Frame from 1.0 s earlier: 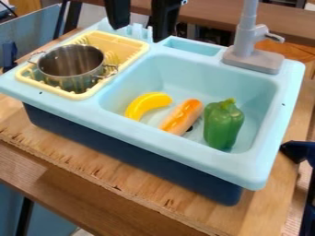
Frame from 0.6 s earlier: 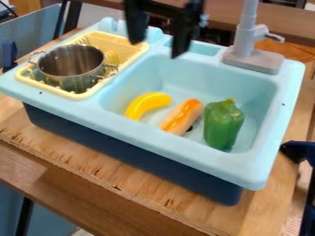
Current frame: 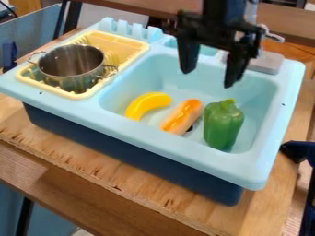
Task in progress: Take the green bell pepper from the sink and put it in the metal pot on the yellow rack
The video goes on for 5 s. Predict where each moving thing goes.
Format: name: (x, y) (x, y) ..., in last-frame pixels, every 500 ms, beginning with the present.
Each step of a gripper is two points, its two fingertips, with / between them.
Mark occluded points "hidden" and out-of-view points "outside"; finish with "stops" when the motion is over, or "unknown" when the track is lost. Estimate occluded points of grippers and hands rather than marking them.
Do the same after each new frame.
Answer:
green bell pepper: (223, 124) (223, 124) (223, 124) (224, 126) (226, 128) (224, 120) (200, 70) (85, 42) (37, 34) (41, 35) (46, 36)
black robot gripper: (187, 72)/(228, 87) (199, 92)/(241, 104) (206, 97)/(247, 111) (215, 100)/(243, 110) (219, 106)/(233, 112) (208, 96)/(219, 101) (176, 38)/(187, 42) (61, 5)/(74, 8) (14, 2)/(26, 2) (18, 6)/(30, 7) (23, 10)/(34, 13)

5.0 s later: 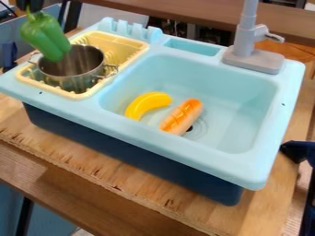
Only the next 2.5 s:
green bell pepper: (46, 36) (56, 59) (61, 70) (63, 68) (75, 69) (77, 70)
black robot gripper: (23, 10)/(34, 13) (35, 36)/(47, 39) (45, 53)/(56, 55) (39, 45)/(56, 48) (21, 24)/(68, 34) (46, 16)/(98, 26)

